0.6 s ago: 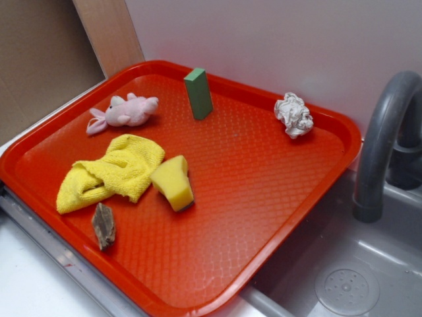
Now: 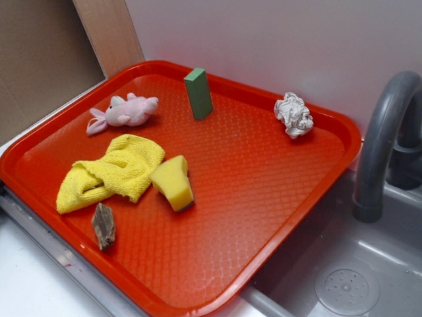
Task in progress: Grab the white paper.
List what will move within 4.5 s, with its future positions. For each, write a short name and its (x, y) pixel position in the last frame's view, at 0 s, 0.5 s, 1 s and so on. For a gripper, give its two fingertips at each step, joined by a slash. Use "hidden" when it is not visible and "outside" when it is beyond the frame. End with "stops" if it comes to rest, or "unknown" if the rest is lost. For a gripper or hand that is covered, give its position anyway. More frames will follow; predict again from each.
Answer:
crumpled white paper: (293, 116) (293, 116) (293, 116) (293, 116) (293, 116) (293, 116) (294, 116) (291, 114) (245, 85) (183, 32)
robot's right gripper: outside outside/(21, 27) (94, 54)/(121, 62) (169, 81)/(203, 89) (235, 104)/(280, 103) (269, 111)/(318, 109) (287, 111)/(331, 113) (295, 115)/(314, 119) (250, 82)/(263, 84) (147, 24)/(155, 24)

